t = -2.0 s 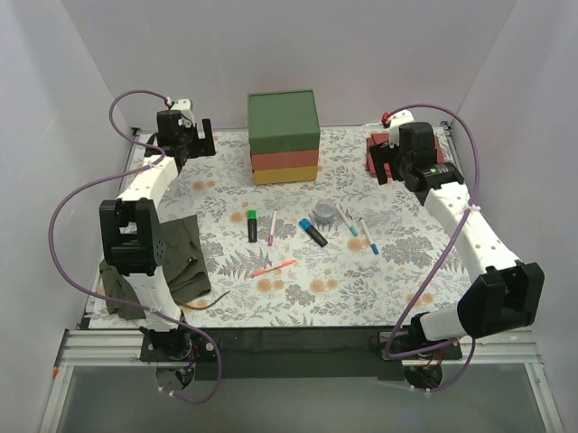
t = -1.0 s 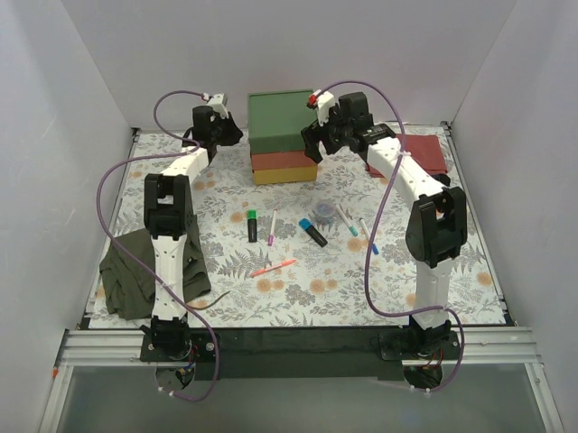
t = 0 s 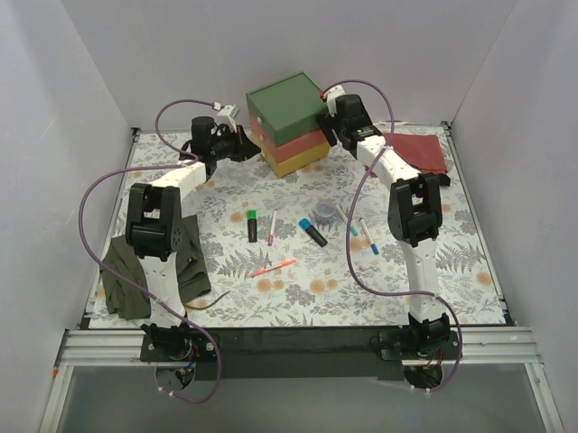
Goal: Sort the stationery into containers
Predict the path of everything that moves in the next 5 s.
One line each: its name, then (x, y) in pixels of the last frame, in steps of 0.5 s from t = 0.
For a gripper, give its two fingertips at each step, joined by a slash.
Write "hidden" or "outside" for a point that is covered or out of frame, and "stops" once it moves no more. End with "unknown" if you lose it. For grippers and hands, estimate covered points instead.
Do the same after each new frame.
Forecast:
green, red and yellow drawer unit: (289, 124) (289, 124) (289, 124) (290, 125) (293, 125) (295, 125) (299, 125) (300, 124) (301, 124) (306, 125) (312, 125)
yellow drawer: (290, 152) (290, 152) (290, 152) (291, 153) (293, 153) (295, 153) (299, 153) (300, 152) (301, 152) (305, 153) (310, 154)
robot's left gripper: (259, 149)/(260, 149) (231, 101)/(237, 101) (238, 114)/(244, 114) (249, 133)/(254, 134) (249, 122)/(252, 123) (237, 103)/(238, 103) (260, 128)/(262, 129) (262, 127)/(263, 128) (248, 104)/(249, 104) (270, 129)/(271, 129) (278, 137)/(279, 138)
robot's right gripper: (336, 133)/(360, 120) (342, 133)/(367, 122) (338, 136)/(363, 125) (335, 139)/(360, 128) (357, 132)/(383, 125) (353, 139)/(378, 134) (348, 132)/(374, 127) (351, 141)/(375, 136) (352, 139)/(377, 134) stops

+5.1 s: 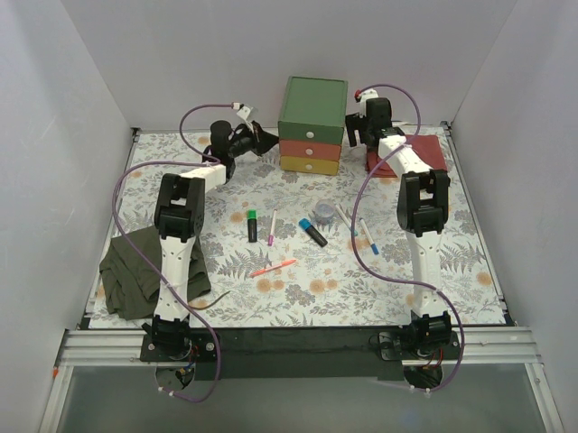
green, red and yellow drawer unit: (312, 125) (311, 126) (310, 126) (308, 133) (307, 138) (308, 141) (309, 141) (312, 138) (313, 135) stops
yellow drawer: (311, 154) (310, 154) (310, 154) (308, 161) (307, 166) (308, 169) (308, 169) (310, 167) (312, 164) stops
robot's left gripper: (280, 139)/(281, 139) (282, 118)/(283, 118) (280, 152)/(281, 153) (281, 163)/(282, 163) (286, 161)/(289, 162) (235, 129)/(236, 129) (245, 125)/(246, 124) (271, 134)/(272, 134) (269, 150)/(271, 149) (263, 146)/(271, 145) (264, 134)/(273, 133)
robot's right gripper: (354, 138)/(379, 131) (350, 139)/(373, 133) (343, 141)/(366, 135) (338, 151)/(359, 144) (353, 164)/(377, 157) (343, 196)/(359, 188) (333, 175)/(345, 168) (344, 159)/(359, 153) (355, 150)/(374, 142) (352, 169)/(366, 155) (342, 174)/(351, 162)

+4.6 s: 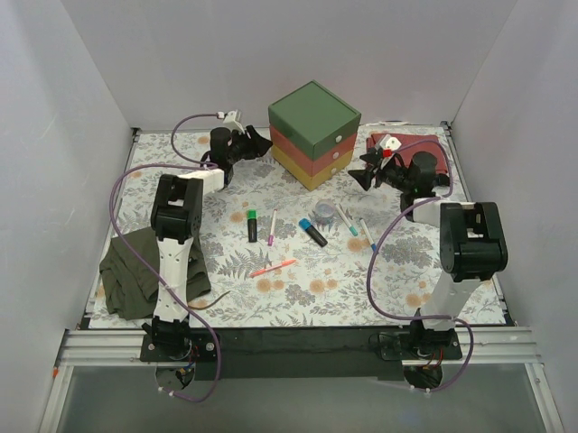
green, red and yellow drawer unit: (313, 134) (315, 133) (316, 132) (316, 131) (316, 130) (315, 129) (313, 127) (313, 127) (313, 127) (311, 126) (309, 124)
yellow drawer: (312, 163) (313, 162) (314, 161) (314, 159) (314, 159) (313, 158) (312, 156) (312, 156) (312, 156) (310, 154) (308, 152)
robot's left gripper: (263, 143)/(272, 142) (264, 134)/(273, 132) (266, 140)/(274, 139) (267, 137)/(275, 135) (268, 134)/(276, 132) (268, 133)/(276, 130) (267, 133)/(275, 131) (266, 137)/(275, 135) stops
robot's right gripper: (350, 169)/(361, 156) (337, 169)/(347, 158) (326, 170)/(338, 161) (330, 164)/(342, 156) (329, 169)/(342, 163) (329, 165)/(339, 161) (333, 172)/(335, 172) (328, 179)/(341, 172) (327, 165)/(337, 160) (325, 162)/(334, 157) (326, 159)/(330, 157)

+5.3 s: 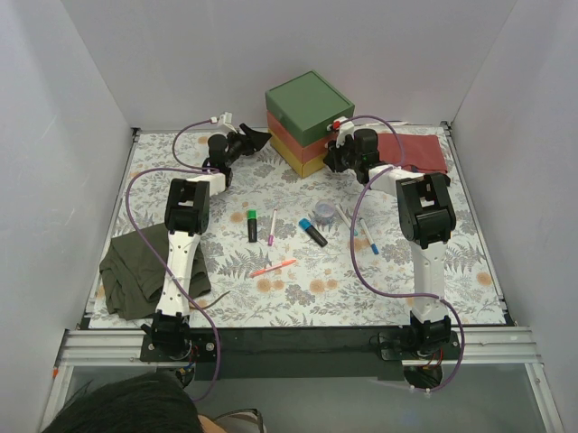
yellow drawer: (308, 152) (313, 158) (319, 165) (323, 170) stops
black highlighter with blue cap: (313, 233) (313, 233) (313, 233) (313, 233) (313, 233) (313, 233) (313, 233) (313, 233) (312, 234) (309, 198) (339, 176)
robot's left gripper: (262, 137)/(270, 134) (261, 137)/(269, 134) (260, 141)/(269, 138) (264, 147)/(273, 145) (244, 141)/(260, 137) (217, 164)/(237, 160) (219, 175)/(243, 174) (222, 180)/(250, 180) (218, 182)/(246, 179) (197, 158)/(222, 151) (194, 151)/(218, 144)
robot's right gripper: (325, 160)/(330, 158) (330, 166)/(335, 163) (339, 177)/(343, 174) (341, 185)/(346, 182) (344, 168)/(361, 159) (326, 205)/(335, 197) (317, 232)/(327, 224) (311, 236)/(320, 228) (311, 237)/(316, 233) (311, 207)/(316, 201) (341, 174)/(343, 166)

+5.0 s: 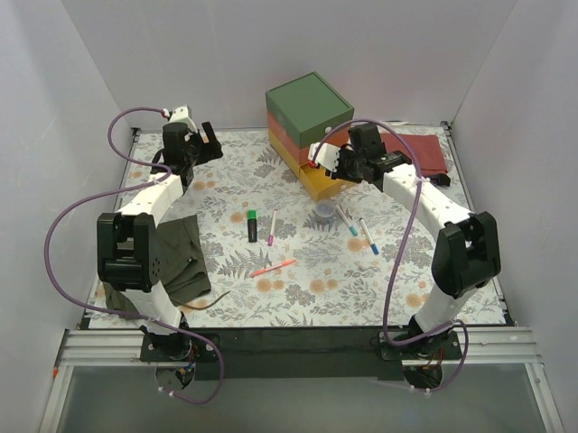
black highlighter with green cap: (252, 226) (252, 226) (252, 226) (252, 226) (251, 226) (249, 226) (279, 168) (306, 179) (322, 169) (319, 171) (316, 174)
robot's left gripper: (194, 151)/(218, 144) (198, 156)/(222, 149) (198, 155)/(222, 149) (235, 189)/(254, 190) (239, 218)/(255, 219) (250, 220)/(255, 221) (287, 150)/(292, 153) (315, 165)/(318, 169) (330, 163)/(332, 168) (337, 159)/(339, 164) (332, 163)/(338, 177)
robot's right gripper: (343, 173)/(344, 165) (339, 165)/(340, 157) (340, 167)/(341, 155) (339, 164)/(345, 152) (344, 165)/(353, 155) (356, 168)/(366, 158) (376, 163)/(387, 154) (381, 170)/(392, 162) (384, 172)/(395, 164) (386, 183)/(397, 175) (386, 183)/(398, 175)

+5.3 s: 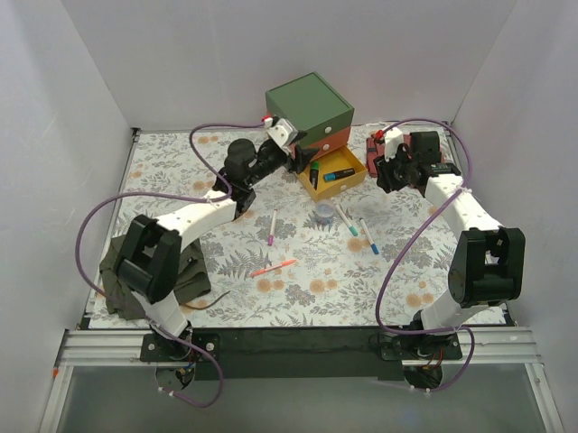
yellow drawer: (325, 172) (321, 168) (318, 163) (315, 160) (312, 157) (311, 156) (311, 155) (309, 154) stops
black highlighter with blue cap: (339, 175) (335, 169) (330, 164) hidden hidden hidden hidden hidden hidden hidden hidden
robot's left gripper: (306, 134)/(318, 146) (220, 131)/(222, 130) (240, 137)/(243, 136) (239, 146)/(241, 145) (240, 148)/(242, 147) (245, 151)/(248, 150) (249, 155)/(252, 155) (255, 160)/(258, 160) (254, 162)/(261, 162) (250, 168)/(263, 167) (253, 171)/(265, 169)
robot's right gripper: (378, 183)/(387, 177) (366, 189)/(366, 189) (347, 178)/(347, 177) (336, 163)/(337, 162) (318, 179)/(318, 179) (324, 179)/(324, 179) (328, 177)/(328, 177) (325, 167)/(325, 167) (326, 182)/(335, 193) (330, 168)/(340, 163) (322, 153)/(329, 147)

